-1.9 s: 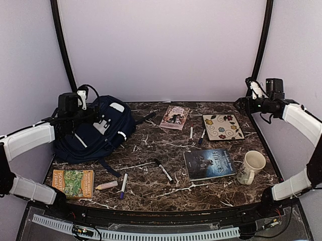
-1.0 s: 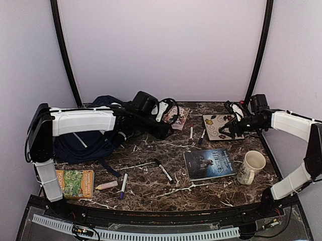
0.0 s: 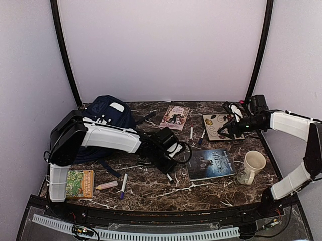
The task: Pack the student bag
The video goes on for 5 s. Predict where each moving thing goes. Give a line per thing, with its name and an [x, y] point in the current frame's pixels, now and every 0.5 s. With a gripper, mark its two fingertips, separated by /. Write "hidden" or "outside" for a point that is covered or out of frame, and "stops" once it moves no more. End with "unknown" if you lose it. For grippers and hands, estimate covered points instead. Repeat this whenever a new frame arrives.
white marker with black cap: [164, 171] [150, 177] [138, 175] [137, 175] [137, 175] [137, 175] [137, 174] [137, 175] [135, 176] [120, 184] [111, 188]
white marker with purple cap: [124, 186] [124, 186] [123, 186] [123, 186] [123, 186] [123, 186] [123, 186] [123, 186] [123, 186] [113, 186] [105, 186]
white marker with red cap: [191, 131] [191, 131] [191, 131] [191, 131] [192, 133] [194, 135] [195, 137] [195, 140] stops
robot's left gripper: [171, 169]/[171, 170] [155, 176]/[156, 176] [134, 181]/[134, 182] [141, 166]/[146, 169] [149, 158]/[159, 163] [145, 163]/[153, 167] [130, 175]/[136, 178] [126, 177]/[133, 180] [139, 170]/[143, 172] [119, 180]/[121, 181] [105, 161]/[120, 163]
robot's right gripper: [218, 132]/[224, 126] [217, 133]/[223, 128] [214, 136]/[219, 130] [191, 126]/[195, 123] [189, 130]/[193, 127] [191, 132]/[194, 130] [195, 137]/[196, 136] [195, 143]/[197, 141] [195, 133]/[198, 131] stops

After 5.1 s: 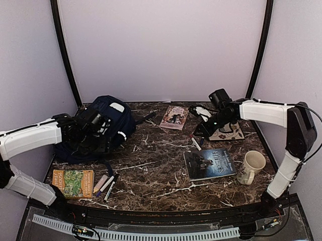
navy backpack: [95, 131] [95, 131] [102, 129] [113, 129] [119, 129] [123, 130] [127, 131] stops
dark blue Wuthering Heights book: [209, 164] [209, 164] [209, 164] [209, 164] [209, 164] [209, 164] [209, 164] [209, 164] [209, 164] [209, 164] [204, 168]
robot's left gripper: [94, 149]/[111, 149] [68, 148]/[81, 140] [90, 146]/[95, 143] [119, 147]/[128, 144] [85, 133]/[97, 127] [89, 147]/[100, 140] [98, 152]/[109, 146] [113, 136]/[126, 132] [158, 155]/[170, 157] [163, 164]/[175, 165] [160, 164]/[173, 165]
robot's right gripper: [194, 134]/[198, 131] [194, 135]/[197, 131] [195, 136]/[198, 131] [195, 140]/[197, 136] [194, 142]/[197, 137] [194, 141]/[197, 136] [195, 141]/[197, 136] [215, 135]/[222, 127] [227, 152]/[233, 143] [225, 161]/[233, 151] [214, 161]/[218, 154]

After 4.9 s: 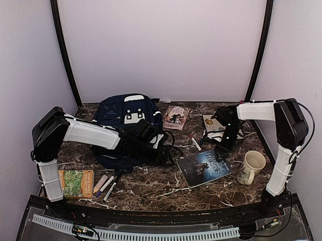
dark blue Wuthering Heights book: [205, 168] [198, 171] [196, 172] [195, 172] [187, 171] [180, 170] [180, 170] [180, 170] [178, 170] [174, 168] [172, 166]
white marker with red cap: [195, 143] [192, 141] [191, 141] stops
robot's left gripper: [161, 163]/[174, 165] [148, 168]/[161, 169] [154, 168]/[167, 168] [162, 169]/[174, 168] [163, 170]/[175, 167] [152, 175]/[164, 173] [149, 177]/[160, 171] [159, 179]/[167, 170] [164, 178]/[172, 167] [164, 167]/[171, 159] [163, 166]/[166, 162]
robot's right gripper: [218, 161]/[223, 154] [187, 155]/[190, 148] [206, 150]/[212, 141] [221, 171]/[223, 161] [213, 172]/[215, 163] [196, 157]/[200, 148] [197, 158]/[203, 152] [193, 165]/[198, 162] [192, 166]/[194, 165] [188, 168]/[190, 168] [187, 169]/[189, 169]

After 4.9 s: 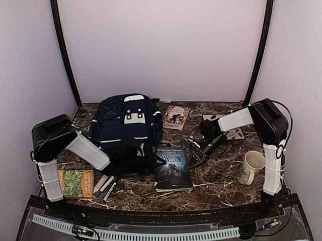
dark blue Wuthering Heights book: [173, 168] [169, 157] [165, 146] [159, 130] [153, 118] [149, 110] [147, 104] [147, 105] [149, 107] [150, 109] [157, 145]
robot's left gripper: [162, 167]/[166, 163] [165, 163]/[167, 161] [163, 154]/[166, 153] [151, 124]/[154, 123] [139, 108]/[141, 108] [139, 105]/[140, 104] [137, 100]/[137, 100] [136, 103]/[137, 102] [137, 104]/[138, 103] [138, 106]/[139, 104] [125, 117]/[133, 112]
robot's right gripper: [187, 169]/[189, 169] [187, 169]/[189, 169] [199, 155]/[203, 153] [198, 118]/[201, 115] [182, 111]/[184, 109] [172, 115]/[172, 111] [171, 120]/[167, 118] [167, 112]/[165, 112] [165, 113]/[163, 114] [165, 115]/[164, 116] [172, 116]/[172, 117]

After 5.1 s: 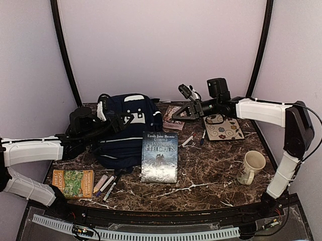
dark blue Wuthering Heights book: [159, 157] [166, 161] [166, 161] [166, 161] [165, 161] [165, 162] [165, 162] [166, 161] [168, 153] [169, 124] [169, 113]
robot's left gripper: [125, 122]/[133, 117] [126, 137]/[138, 135] [132, 156]/[144, 153] [139, 159]/[150, 154] [146, 162]/[155, 155] [150, 162]/[160, 155] [151, 166]/[161, 161] [157, 164]/[159, 162] [156, 160]/[158, 158] [158, 125]/[160, 124] [159, 118]/[160, 117]
robot's right gripper: [173, 117]/[173, 119] [183, 118]/[183, 122] [189, 136]/[199, 132] [193, 150]/[193, 150] [186, 162]/[190, 159] [182, 162]/[186, 161] [181, 163]/[184, 161] [180, 163]/[183, 162] [185, 153]/[190, 149] [192, 118]/[196, 114] [186, 124]/[186, 125]

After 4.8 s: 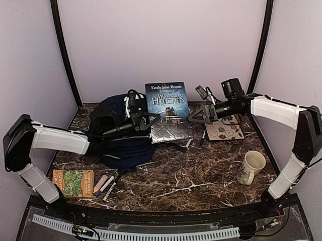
dark blue Wuthering Heights book: [169, 112] [170, 113] [170, 112] [169, 112] [156, 114] [143, 121] [139, 135] [144, 130] [152, 124] [155, 121] [156, 120]
robot's left gripper: [158, 118]/[159, 117] [160, 119]/[161, 117] [159, 117]/[160, 116] [159, 118]/[159, 116] [152, 117]/[153, 115] [131, 130]/[134, 129] [131, 138]/[134, 137] [135, 135]/[138, 135] [142, 125]/[143, 125] [144, 124]/[144, 123] [145, 125]/[145, 124]
robot's right gripper: [189, 119]/[191, 119] [183, 128]/[182, 129] [182, 121]/[181, 123] [182, 119]/[181, 121] [186, 115]/[186, 120] [182, 130]/[189, 139] [190, 143]/[193, 141] [187, 144]/[193, 137] [180, 126]/[183, 121] [171, 124]/[172, 124] [170, 124]/[169, 124]

